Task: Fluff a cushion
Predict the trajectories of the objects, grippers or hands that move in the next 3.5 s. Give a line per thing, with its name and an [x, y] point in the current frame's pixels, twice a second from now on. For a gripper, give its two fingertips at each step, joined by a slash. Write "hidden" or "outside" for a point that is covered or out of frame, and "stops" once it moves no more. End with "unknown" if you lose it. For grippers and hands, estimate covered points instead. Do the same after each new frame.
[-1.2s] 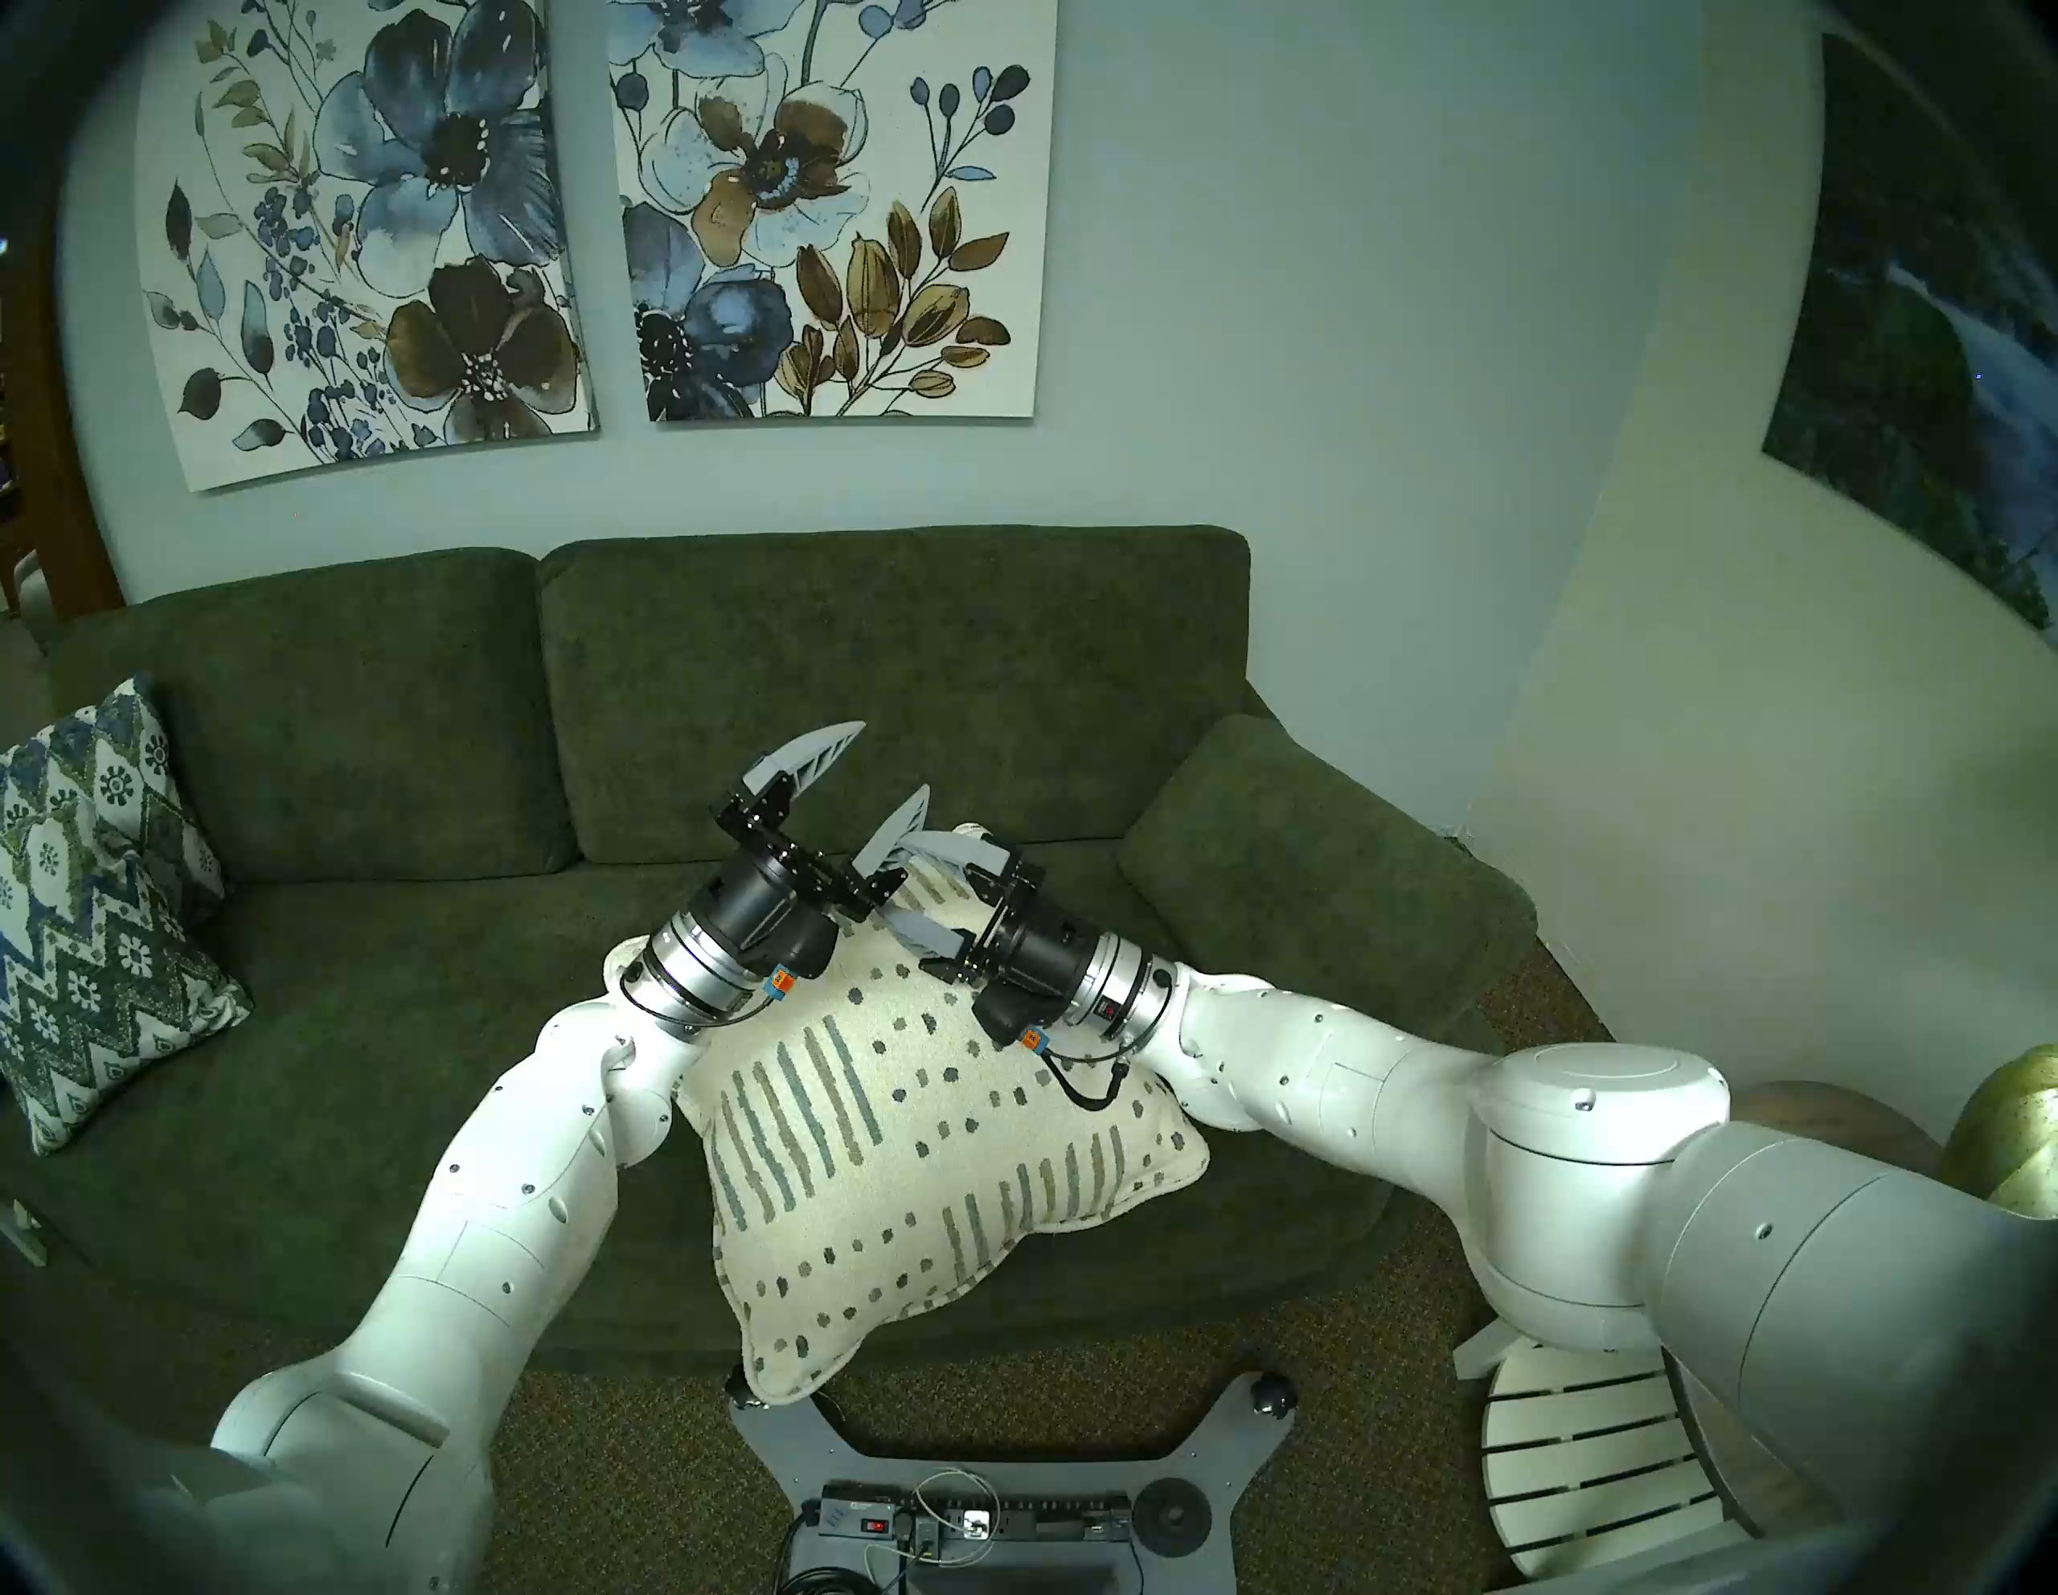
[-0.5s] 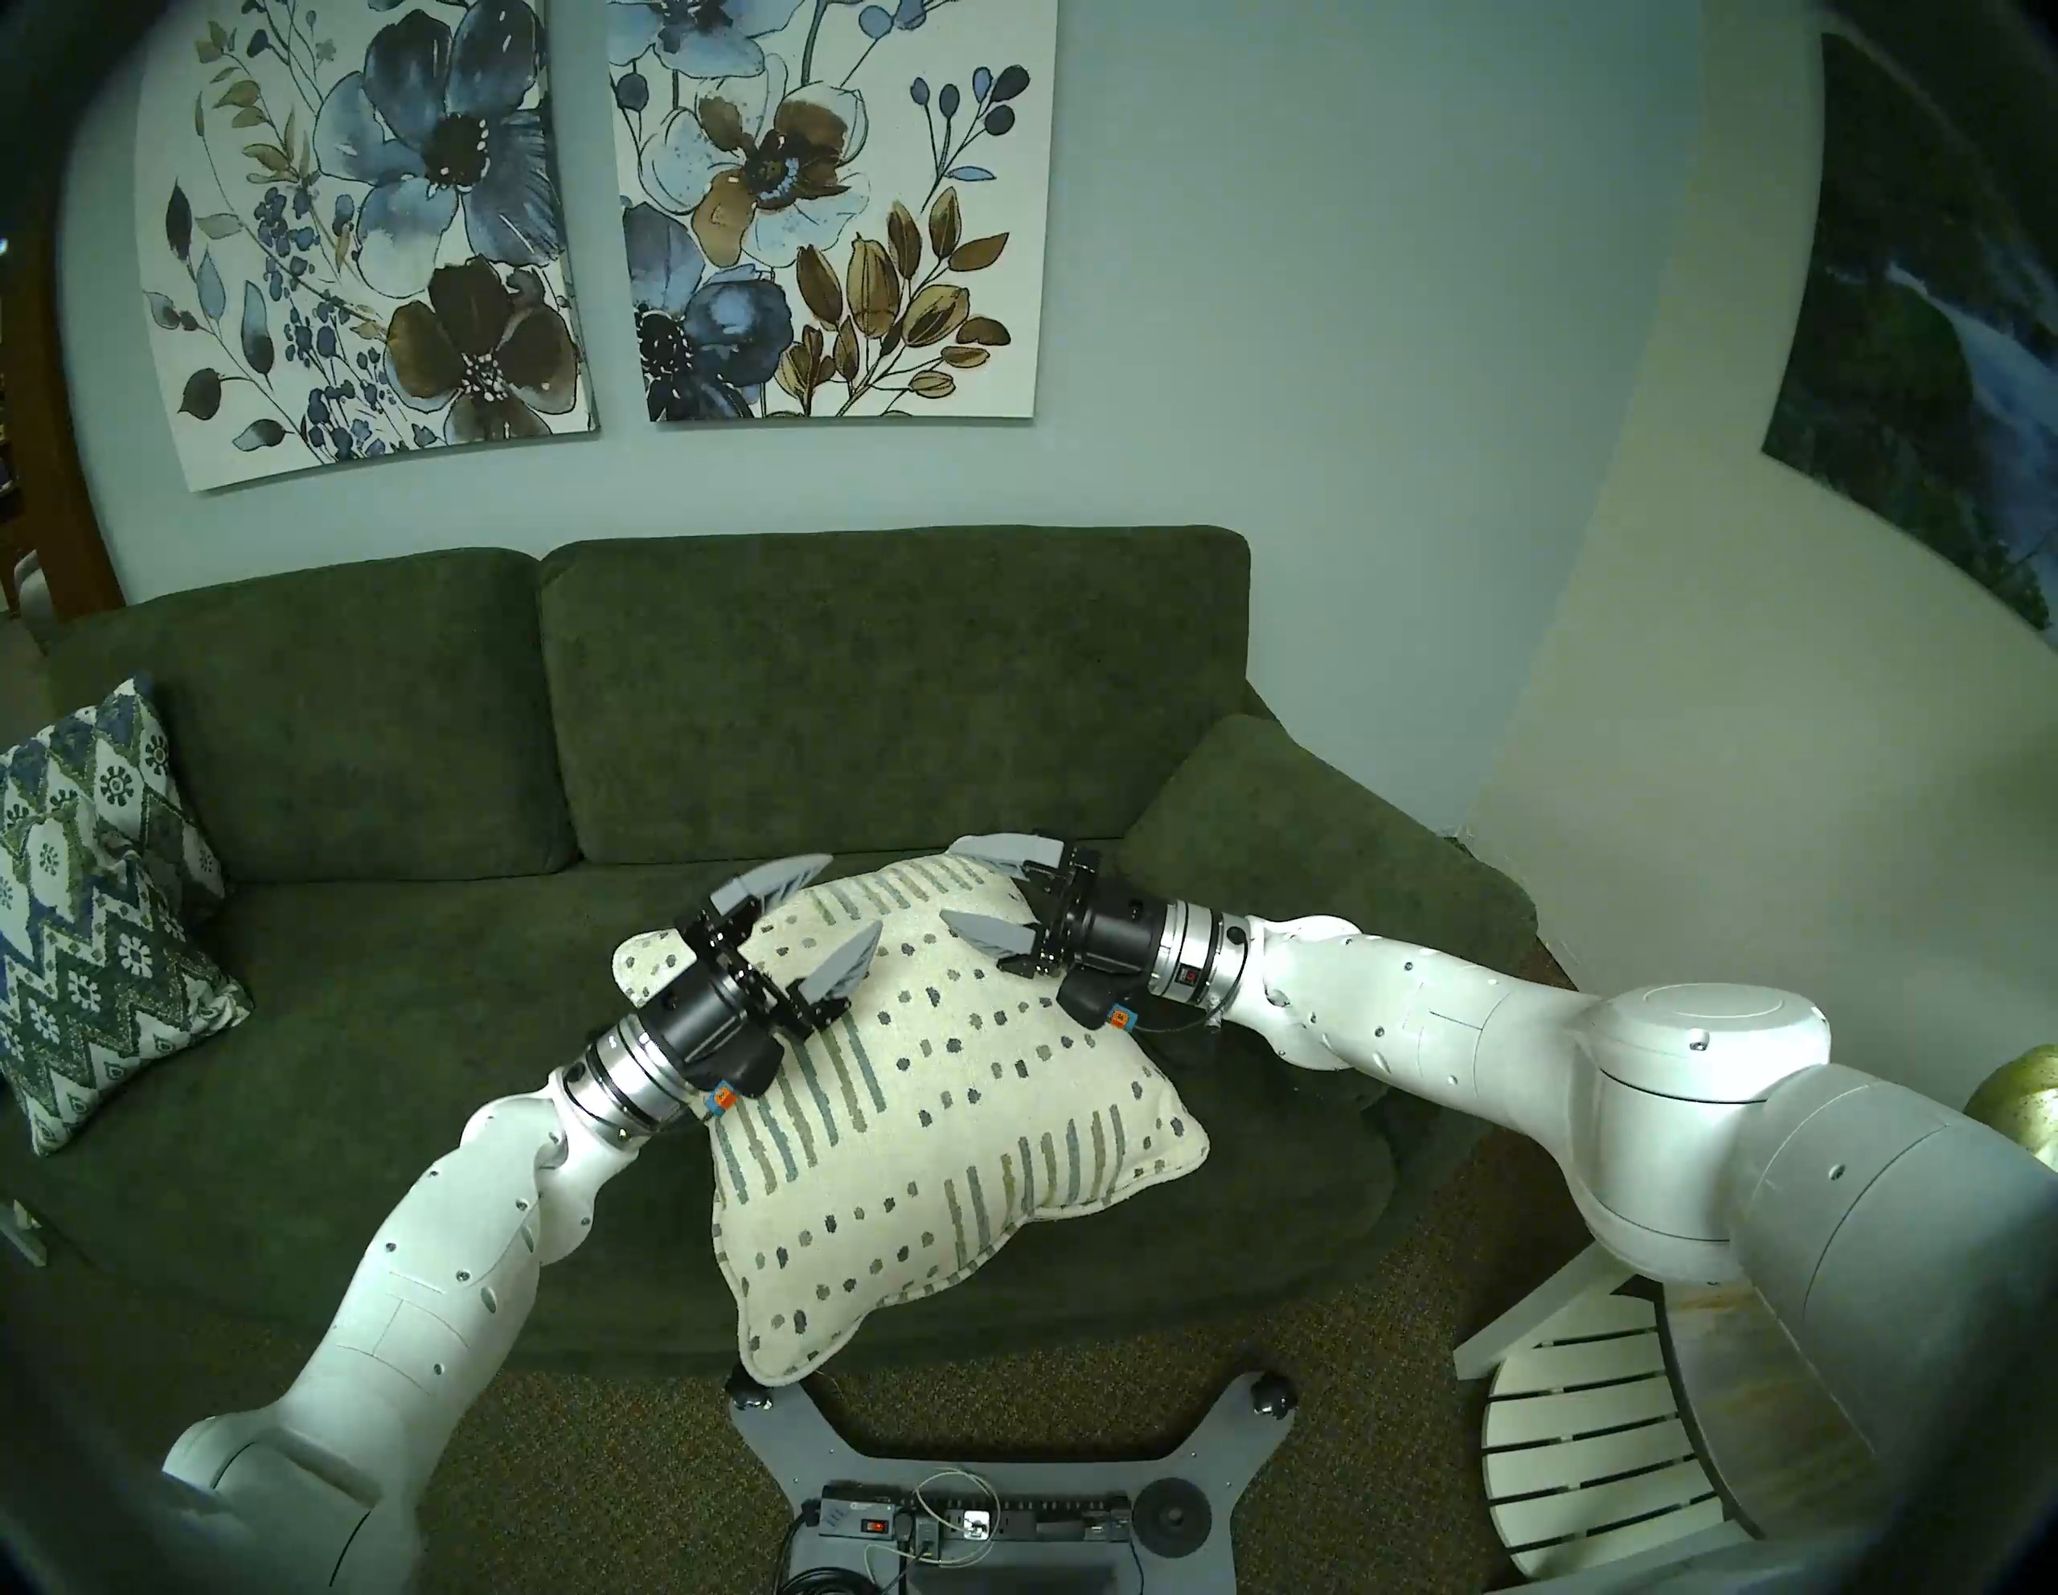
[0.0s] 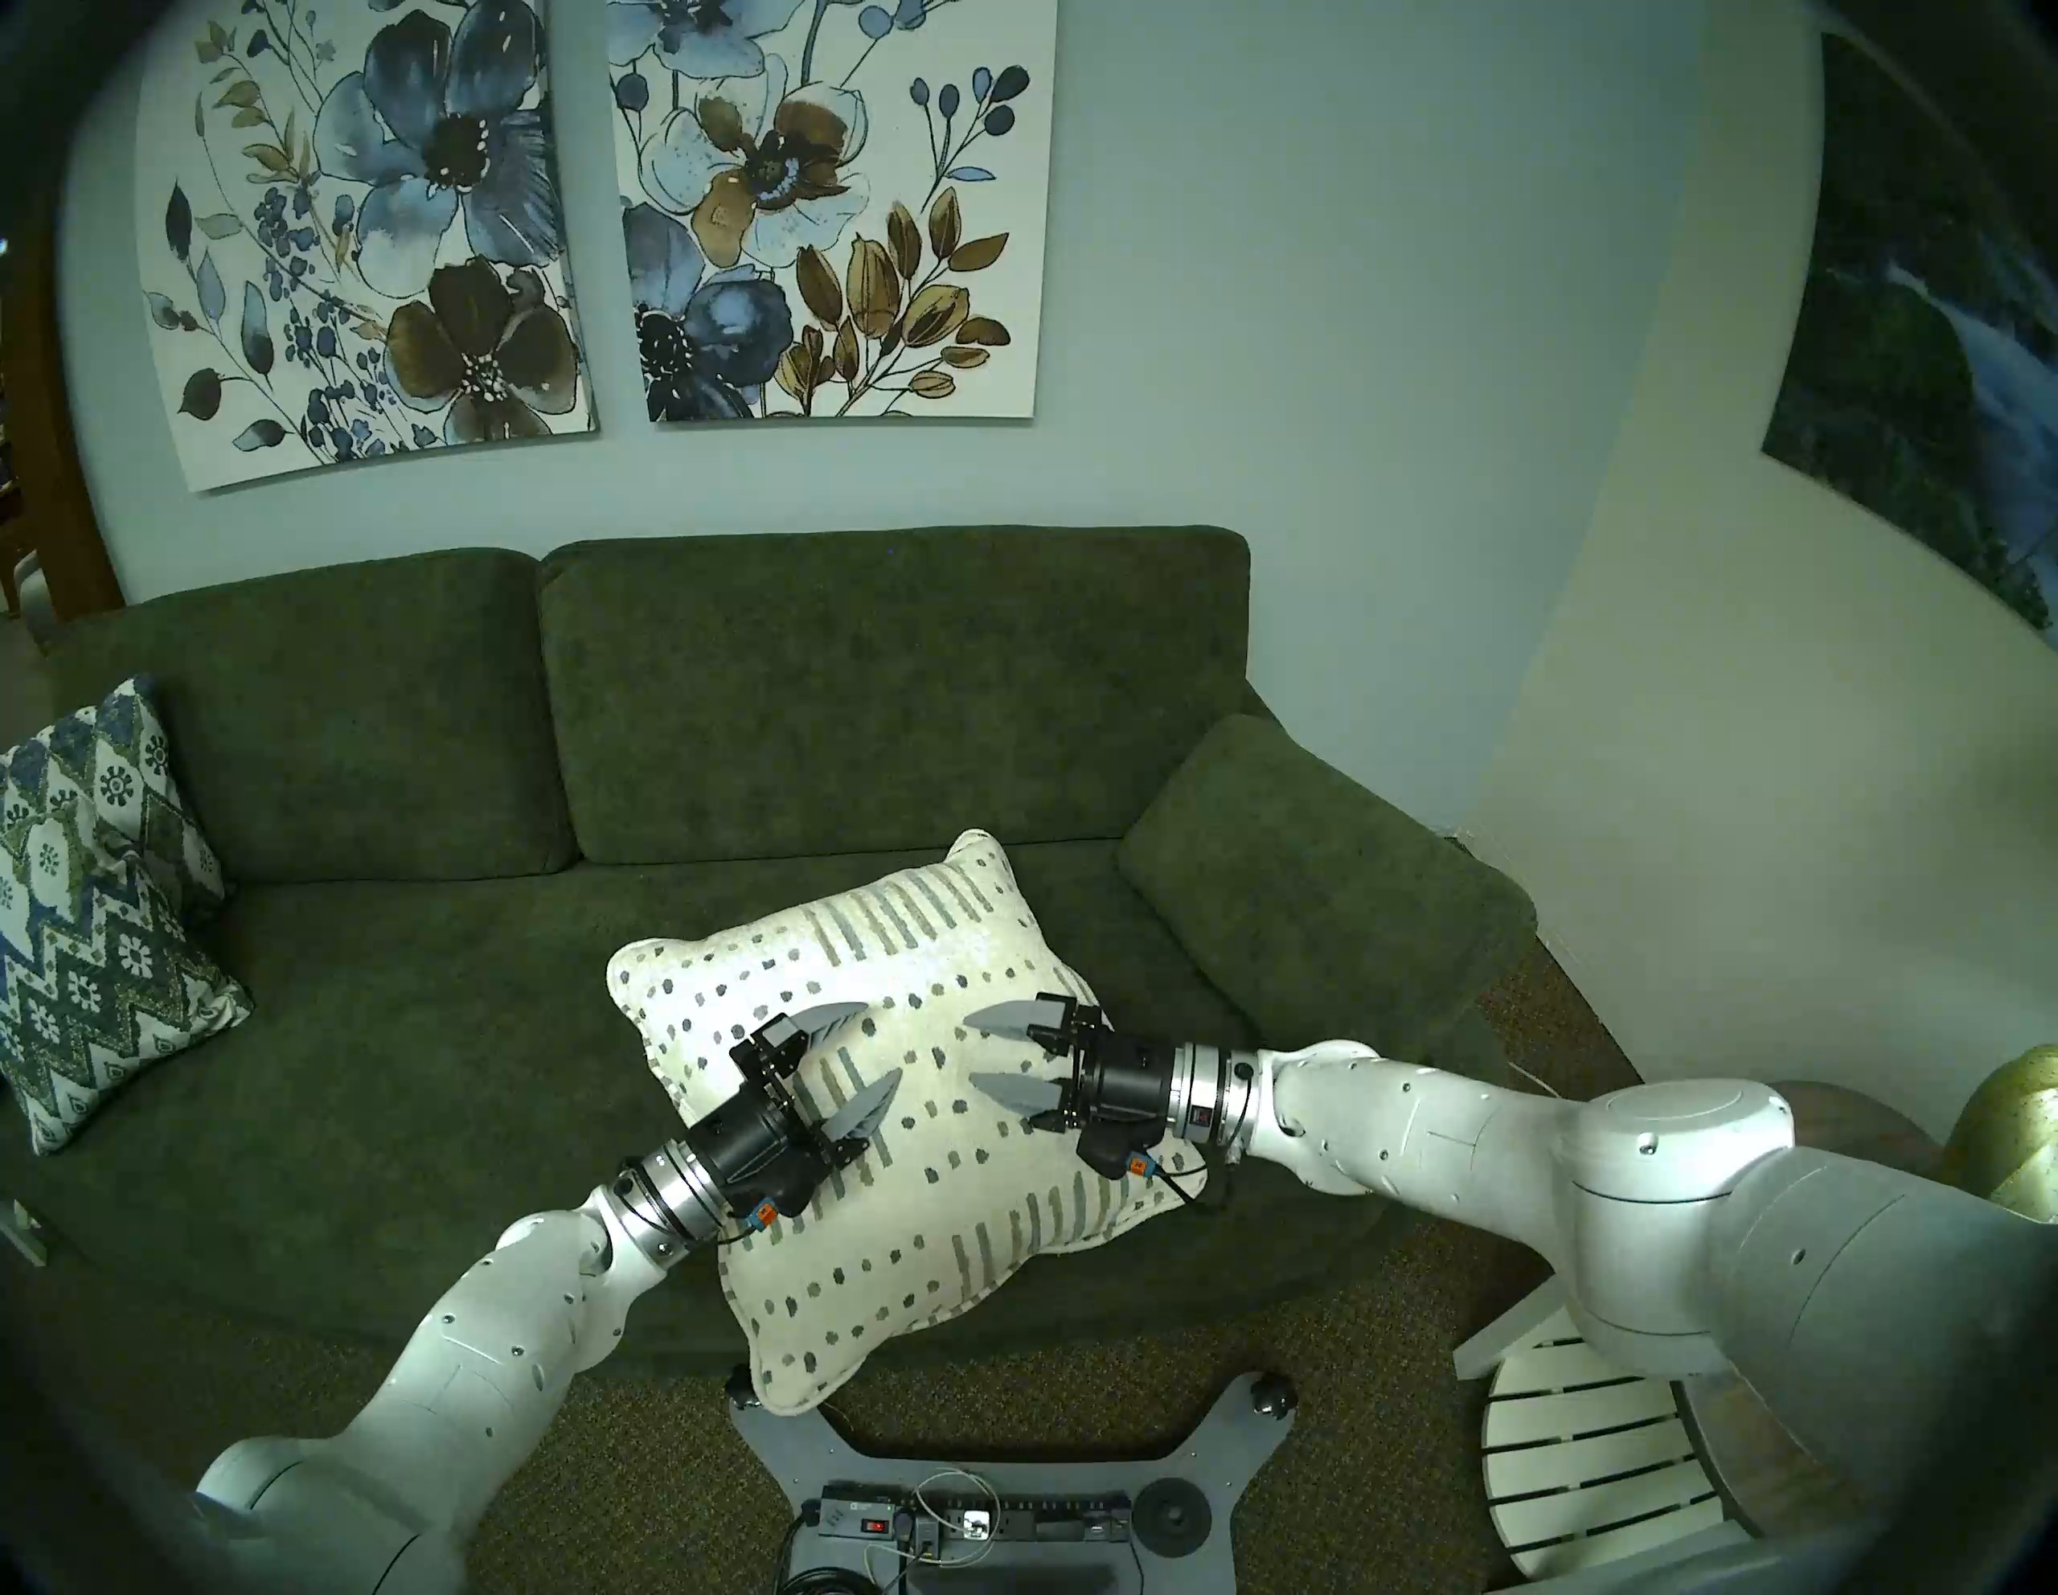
robot's left gripper: [822, 1028]/[859, 1091] [815, 1095]/[848, 1157] [797, 1113]/[833, 1176] [758, 1061]/[796, 1122] [755, 922]/[802, 983] [766, 866]/[819, 927] [752, 880]/[810, 942] [719, 909]/[782, 973]
robot's right gripper: [1015, 1026]/[1017, 1082] [1014, 1102]/[1017, 1156] [1030, 1131]/[1030, 1186] [1036, 1095]/[1028, 1154] [1048, 1021]/[1037, 1083] [1046, 991]/[1034, 1054] [1042, 899]/[1021, 963] [1102, 849]/[1075, 913]

